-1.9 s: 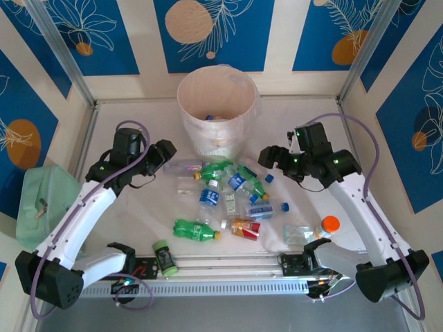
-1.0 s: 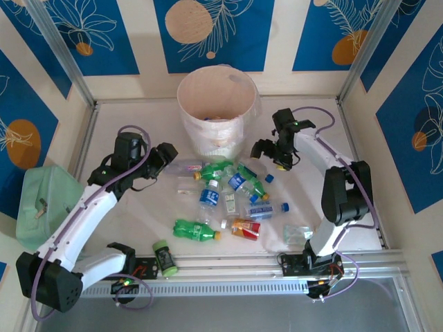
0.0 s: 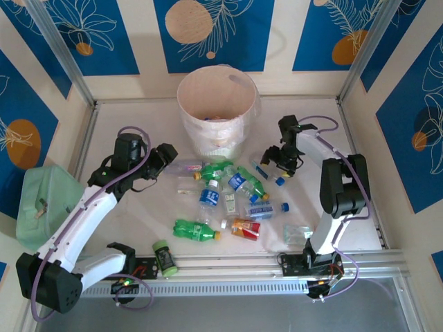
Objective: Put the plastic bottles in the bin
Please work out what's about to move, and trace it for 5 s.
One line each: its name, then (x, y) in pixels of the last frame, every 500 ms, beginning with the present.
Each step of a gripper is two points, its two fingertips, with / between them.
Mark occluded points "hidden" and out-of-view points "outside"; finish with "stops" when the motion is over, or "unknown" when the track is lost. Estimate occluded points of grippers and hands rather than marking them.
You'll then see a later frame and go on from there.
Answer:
clear bottle with blue cap: (267, 170) (267, 171) (269, 170) (271, 169) (269, 161) (265, 149) (261, 136) (244, 136) (231, 134) (227, 132) (222, 112)
robot's left gripper: (165, 163)/(175, 153) (165, 163)/(175, 153) (165, 163)/(175, 152) (165, 164)/(175, 153) (164, 164)/(174, 153) (164, 163)/(175, 152) (185, 142)/(198, 135) (214, 141)/(230, 147) (226, 140)/(242, 147) (227, 140)/(238, 145) (223, 138)/(233, 142)
robot's right gripper: (266, 167)/(283, 174) (267, 165)/(289, 174) (258, 166)/(281, 170) (266, 166)/(285, 171) (270, 167)/(282, 171) (274, 153)/(285, 157) (261, 130)/(271, 137) (238, 130)/(247, 137) (226, 127)/(235, 134) (222, 128)/(233, 136) (233, 114)/(251, 130)

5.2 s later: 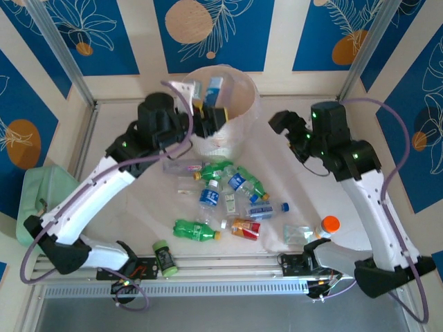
clear bottle with blue cap: (218, 93) (212, 82) (207, 85) (204, 112) stops
robot's left gripper: (212, 108)/(225, 110) (208, 89)/(221, 88) (200, 95)/(214, 95) (197, 96)/(218, 95) (184, 102)/(202, 101) (167, 142)/(185, 137) (166, 151)/(182, 143) stops
robot's right gripper: (273, 123)/(289, 142) (284, 150)/(300, 170) (292, 161)/(308, 181) (292, 173)/(309, 192) (280, 196)/(296, 213) (240, 185)/(263, 190) (231, 185)/(255, 182) (232, 186)/(253, 182) (234, 185)/(253, 182) (265, 193)/(287, 200) (266, 200)/(284, 215)

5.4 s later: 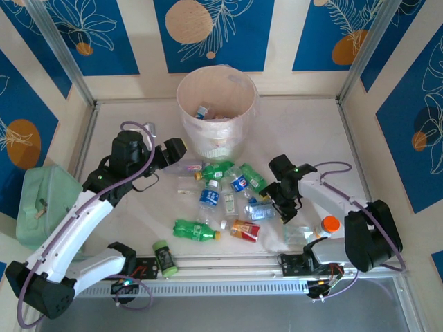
blue-tinted water bottle: (266, 210) (267, 196) (268, 181) (258, 154) (247, 146) (243, 144) (243, 134) (243, 122) (244, 114) (242, 111) (236, 90)
robot's left gripper: (167, 153)/(183, 145) (168, 152)/(185, 144) (179, 150)/(195, 142) (222, 154)/(236, 157) (230, 158)/(243, 164) (233, 158)/(241, 163) (230, 154)/(239, 157) (235, 141)/(237, 138) (243, 137)/(241, 132) (242, 135)/(239, 130) (187, 122)/(196, 115)
robot's right gripper: (266, 201)/(281, 218) (268, 203)/(279, 215) (275, 182)/(286, 192) (260, 134)/(273, 141) (246, 129)/(259, 134) (243, 129)/(256, 134) (241, 123)/(265, 135) (242, 121)/(252, 131) (240, 117)/(247, 123) (238, 113)/(243, 117) (234, 88)/(242, 95)

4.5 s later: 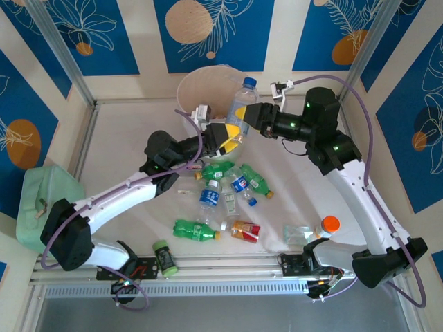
blue-tinted water bottle: (242, 111) (236, 90) (230, 104) (224, 117) stops
clear bottle with purple label: (186, 167) (186, 167) (186, 167) (186, 167) (186, 167) (186, 167) (186, 167) (186, 168) (187, 168) (186, 163) (181, 151)
robot's left gripper: (242, 136)/(239, 130) (185, 122)/(195, 114) (149, 158)/(167, 145) (148, 170)/(165, 155) (156, 178)/(168, 159) (160, 174)/(171, 155) (164, 176)/(174, 159) (167, 175)/(176, 159) (168, 174)/(175, 162) (165, 165)/(172, 154) (154, 148)/(161, 137)
robot's right gripper: (238, 113)/(243, 117) (233, 88)/(241, 94) (219, 84)/(229, 90) (214, 89)/(232, 99) (219, 102)/(241, 107) (231, 135)/(253, 138) (234, 139)/(255, 143) (232, 141)/(254, 144) (235, 141)/(255, 145) (236, 142)/(255, 145) (218, 138)/(237, 141)

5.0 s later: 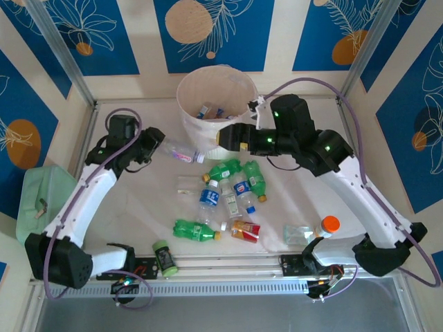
clear bottle with purple label: (181, 151) (190, 111) (193, 99) (193, 98) (194, 99) (211, 79) (205, 92) (198, 108) (195, 115) stops
robot's left gripper: (154, 148)/(161, 138) (168, 99)/(168, 90) (175, 84)/(171, 79) (177, 85)/(173, 80) (178, 86)/(172, 78) (157, 101)/(164, 87) (155, 127)/(166, 114) (161, 133)/(172, 121) (165, 131)/(176, 120) stops
robot's right gripper: (219, 138)/(237, 141) (211, 112)/(227, 123) (198, 96)/(211, 113) (190, 99)/(198, 111) (191, 101)/(198, 110) (209, 85)/(219, 92) (211, 95)/(223, 98) (205, 93)/(224, 96) (232, 110)/(254, 111) (252, 174)/(273, 178) (254, 179)/(275, 186)

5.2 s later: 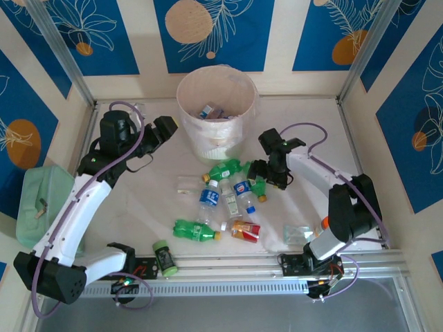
green bottle with yellow cap: (255, 181) (259, 181) (263, 181) (267, 180) (270, 166) (266, 140) (261, 123) (254, 109) (229, 81) (219, 109) (224, 118)
robot's left gripper: (166, 135)/(177, 124) (167, 139)/(179, 129) (169, 140)/(180, 129) (170, 140)/(182, 130) (171, 135)/(183, 125) (219, 135)/(229, 132) (244, 144)/(249, 144) (248, 144)/(250, 144) (216, 91)/(221, 90) (203, 106)/(220, 103) (164, 113)/(185, 108)
robot's right gripper: (255, 179)/(275, 185) (251, 172)/(270, 177) (255, 177)/(272, 182) (261, 180)/(274, 184) (267, 160)/(279, 166) (261, 130)/(270, 138) (256, 112)/(261, 121) (254, 107)/(260, 118) (271, 128)/(289, 145) (251, 166)/(272, 177) (239, 179)/(260, 185)

